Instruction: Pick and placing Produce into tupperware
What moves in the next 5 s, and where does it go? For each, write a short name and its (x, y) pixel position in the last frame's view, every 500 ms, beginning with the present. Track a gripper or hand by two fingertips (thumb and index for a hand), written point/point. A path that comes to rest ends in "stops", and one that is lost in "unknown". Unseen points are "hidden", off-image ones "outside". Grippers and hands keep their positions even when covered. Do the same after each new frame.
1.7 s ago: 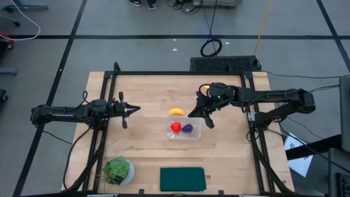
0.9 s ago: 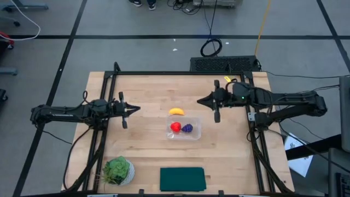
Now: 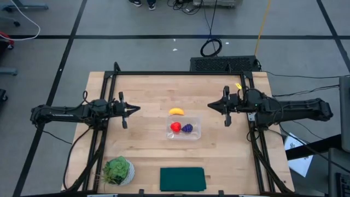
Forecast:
robot's left gripper: (141, 108)/(141, 109) (141, 108)/(141, 109) (141, 108)/(141, 109) (141, 108)/(141, 109) (141, 108)/(141, 109) (141, 108)/(141, 109) (141, 107)/(141, 108) (141, 101)/(141, 102) (149, 92)/(149, 93) (158, 88)/(159, 89) (165, 87)/(165, 88)
robot's right gripper: (208, 104)/(208, 104) (211, 108)/(211, 108) (210, 110)/(210, 110) (212, 112)/(212, 112) (217, 110)/(217, 110) (216, 112)/(216, 112) stops

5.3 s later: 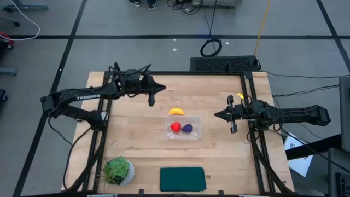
robot's left gripper: (166, 87)/(166, 87) (167, 83)/(167, 84) (174, 80)/(174, 81) (182, 84)/(182, 85) (179, 96)/(179, 97) (177, 103)/(177, 103) (176, 106)/(176, 107) (177, 108)/(177, 109) (181, 104)/(181, 105) (179, 106)/(179, 107) (181, 108)/(181, 109)

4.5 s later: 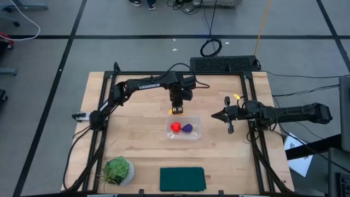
red toy strawberry: (176, 127) (176, 127) (176, 127) (176, 127) (176, 127) (176, 127) (176, 127) (176, 126) (179, 121) (183, 115) (183, 118)
purple toy grapes: (187, 128) (187, 128) (187, 128) (187, 128) (187, 128) (187, 128) (187, 128) (187, 128) (189, 122) (192, 116) (193, 117)
clear plastic container: (184, 128) (184, 128) (184, 128) (184, 128) (184, 128) (184, 128) (184, 128) (184, 128) (185, 124) (186, 120) (186, 122)
robot's left gripper: (179, 106)/(179, 107) (181, 108)/(181, 109) (176, 109)/(176, 110) (178, 106)/(177, 115) (179, 106)/(179, 116) (179, 107)/(178, 117) (179, 108)/(178, 118) (178, 107)/(177, 117) (178, 109)/(177, 114) stops

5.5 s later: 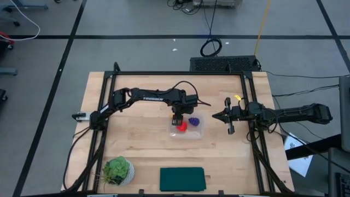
red toy strawberry: (182, 126) (177, 130) (176, 131) (176, 131) (176, 131) (176, 131) (176, 131) (176, 131) (176, 132) stops
robot's left gripper: (180, 110)/(179, 117) (181, 110)/(179, 119) (180, 110)/(178, 119) (182, 107)/(180, 118) (181, 98)/(180, 108) (178, 100)/(178, 109) (178, 101)/(178, 111) (179, 103)/(178, 113) (178, 103)/(178, 113) (178, 104)/(177, 114) (178, 106)/(177, 116)

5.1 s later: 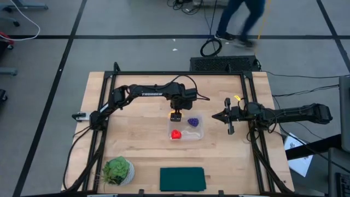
hand on the left: outside outside outside outside outside outside outside outside (34, 40)/(33, 46) (61, 39)/(59, 43) (90, 27)/(87, 31)

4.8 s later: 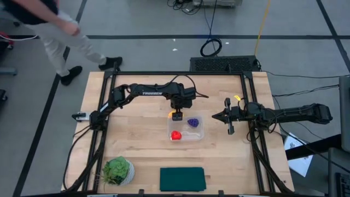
yellow toy banana: (174, 114) (175, 114) (175, 114) (176, 113) (177, 111) (179, 107) (180, 106) (183, 101) (184, 99) (178, 91) (173, 88)
hand on the left: (80, 29)/(77, 34) (106, 23)/(103, 28) (132, 18)/(129, 21) (148, 9)/(146, 12) outside outside (196, 4)/(194, 7) outside (159, 2)/(156, 4) (110, 11)/(107, 14) (80, 11)/(77, 15)
robot's left gripper: (179, 106)/(179, 115) (178, 108)/(177, 118) (177, 109)/(177, 118) (177, 112)/(177, 115) (178, 108)/(178, 112) (181, 104)/(181, 109) (183, 103)/(182, 108) (184, 98)/(183, 103) (184, 96)/(183, 102) (179, 89)/(178, 95) (169, 82)/(169, 88)

